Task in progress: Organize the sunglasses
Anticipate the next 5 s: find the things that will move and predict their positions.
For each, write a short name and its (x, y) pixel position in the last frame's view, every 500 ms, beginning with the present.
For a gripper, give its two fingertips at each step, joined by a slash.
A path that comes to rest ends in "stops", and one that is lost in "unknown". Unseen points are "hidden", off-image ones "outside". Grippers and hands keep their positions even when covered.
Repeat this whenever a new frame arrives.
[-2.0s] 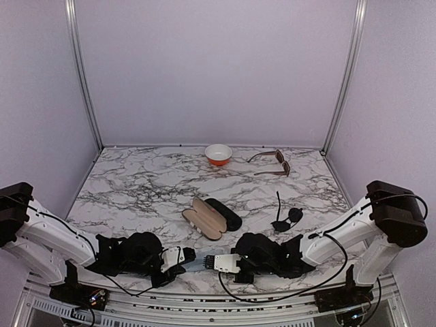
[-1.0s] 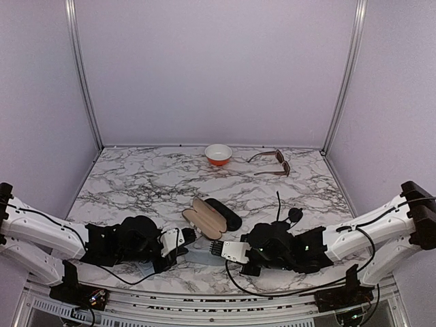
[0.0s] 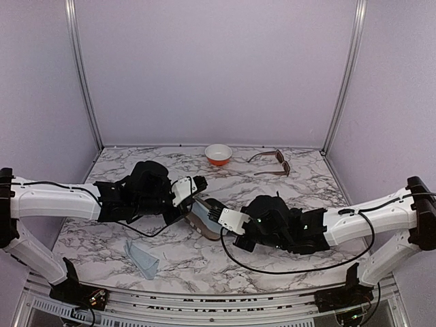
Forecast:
robot's left gripper: (193, 201)/(193, 201) (193, 197)/(193, 197) (196, 197)/(196, 197) (197, 195)/(197, 195) (197, 198)/(197, 198) (192, 204)/(192, 204) (190, 206)/(190, 206) (187, 208)/(188, 208) (186, 211)/(186, 211) (183, 210)/(184, 212) (182, 210)/(183, 212)
robot's right gripper: (226, 223)/(226, 223) (219, 222)/(219, 222) (219, 223)/(219, 223) (219, 221)/(219, 221) (218, 223)/(218, 223) (213, 226)/(213, 226) (210, 231)/(210, 231) (209, 233)/(209, 233) (208, 236)/(208, 236) (208, 240)/(208, 240) (205, 242)/(206, 237)

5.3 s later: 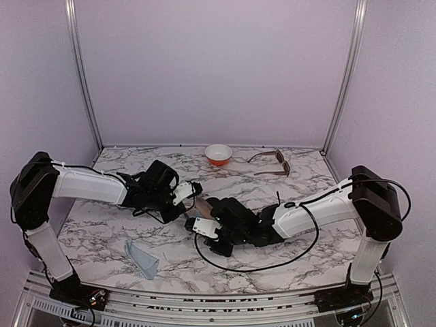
robot's left gripper: (183, 208)/(184, 210) (181, 196)/(183, 200) (175, 185)/(179, 189) (171, 195)/(175, 198) (172, 196)/(175, 199) (172, 198)/(175, 200) (172, 198)/(175, 201) (170, 192)/(175, 196) (142, 167)/(168, 175) (174, 174)/(198, 183) (240, 205)/(258, 223)
robot's right gripper: (206, 243)/(208, 236) (205, 242)/(209, 230) (191, 214)/(195, 209) (197, 217)/(197, 217) (201, 225)/(201, 225) (201, 228)/(201, 228) (194, 221)/(194, 221) (211, 194)/(211, 194) (240, 172)/(246, 169) (295, 169)/(310, 169) (306, 187)/(321, 189)

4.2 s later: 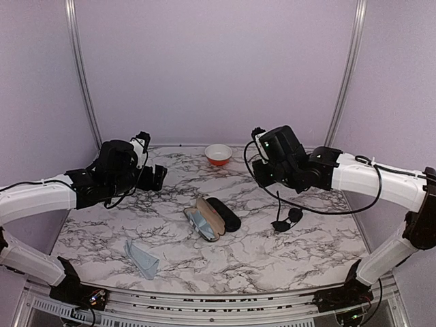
black round sunglasses: (287, 217) (287, 217) (287, 217) (287, 217) (287, 217) (286, 217) (273, 216) (266, 205) (249, 212) (237, 211) (231, 205)
robot's left gripper: (140, 165)/(167, 171) (199, 184)/(222, 197) (250, 209)/(266, 226) (266, 212)/(280, 227) (275, 210)/(285, 219) (280, 211)/(283, 213) (280, 214)/(280, 215) (281, 199)/(281, 200) (249, 213)/(248, 214) (227, 223)/(227, 224) (226, 215)/(226, 215)
robot's right gripper: (256, 168)/(267, 164) (305, 180)/(319, 181) (306, 187)/(320, 190) (300, 194)/(321, 198) (299, 192)/(322, 197) (299, 196)/(322, 200) (301, 191)/(324, 195) (297, 179)/(319, 181) (279, 188)/(291, 180) (265, 195)/(274, 191) (262, 197)/(266, 201)

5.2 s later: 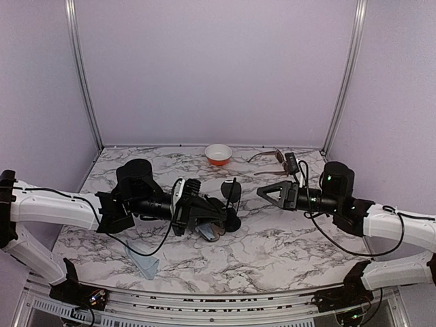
black round sunglasses: (230, 203) (232, 205) (230, 204) (232, 208) (231, 209) (229, 208) (232, 210) (233, 214) (232, 214) (233, 209) (236, 205)
robot's left gripper: (226, 217)/(226, 217) (228, 222)/(228, 223) (230, 220)/(230, 221) (233, 225)/(233, 226) (234, 228)/(234, 229) (235, 227)/(235, 227) (236, 224)/(236, 225) (236, 231)/(236, 231) (235, 232)/(235, 233) (235, 228)/(235, 229) (237, 223)/(237, 224)
robot's right gripper: (257, 192)/(261, 194) (233, 213)/(237, 213) (237, 210)/(244, 209) (229, 207)/(236, 210) (224, 203)/(230, 207) (217, 181)/(223, 184) (223, 172)/(231, 177) (229, 149)/(234, 156) (250, 168)/(266, 169) (255, 210)/(261, 213) (250, 205)/(252, 207)

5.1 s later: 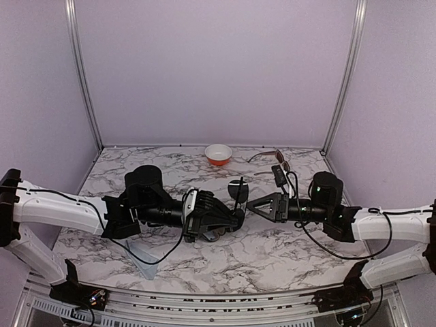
black round sunglasses: (236, 204) (237, 202) (237, 198) (238, 194) (240, 183) (239, 167) (238, 169) (235, 173) (229, 182) (231, 178) (232, 174)
robot's left gripper: (237, 223)/(237, 224) (238, 224)/(238, 225) (238, 224)/(238, 225) (235, 204)/(235, 232) (211, 193)/(216, 222) (212, 209)/(214, 228) (232, 217)/(231, 229) (240, 206)/(241, 219) (241, 200)/(243, 213) (235, 188)/(239, 208) (220, 173)/(229, 184)
robot's right gripper: (248, 205)/(250, 207) (243, 204)/(243, 205) (242, 204)/(242, 204) (244, 195)/(244, 195) (248, 182)/(248, 182) (248, 164)/(248, 164) (246, 166)/(247, 166) (243, 172)/(243, 172) (235, 184)/(235, 184) (233, 181)/(233, 181) (239, 173)/(239, 173)

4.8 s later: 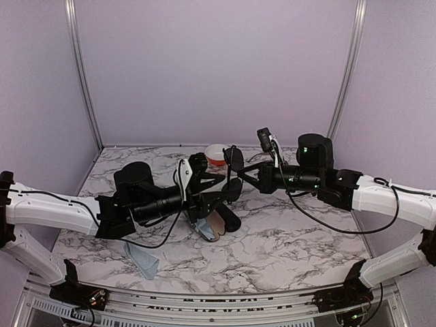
black round sunglasses: (232, 174) (233, 174) (233, 174) (233, 174) (232, 173) (232, 172) (218, 172) (196, 175) (196, 195) (197, 210) (199, 218)
robot's left gripper: (225, 179)/(232, 193) (224, 166)/(231, 171) (228, 170)/(233, 173) (229, 169)/(234, 172) (229, 169)/(232, 171) (230, 169)/(231, 170) (224, 166)/(225, 167) (195, 172)/(196, 172) (196, 185)/(197, 184) (190, 207)/(191, 206) (194, 212)/(195, 211)
robot's right gripper: (238, 174)/(238, 174) (239, 172)/(239, 172) (238, 173)/(238, 173) (238, 173)/(238, 173) (237, 173)/(237, 173) (233, 175)/(239, 172) (237, 177)/(244, 175) (231, 202)/(240, 199) (229, 205)/(237, 203) (227, 216)/(234, 214) (223, 223)/(229, 221)

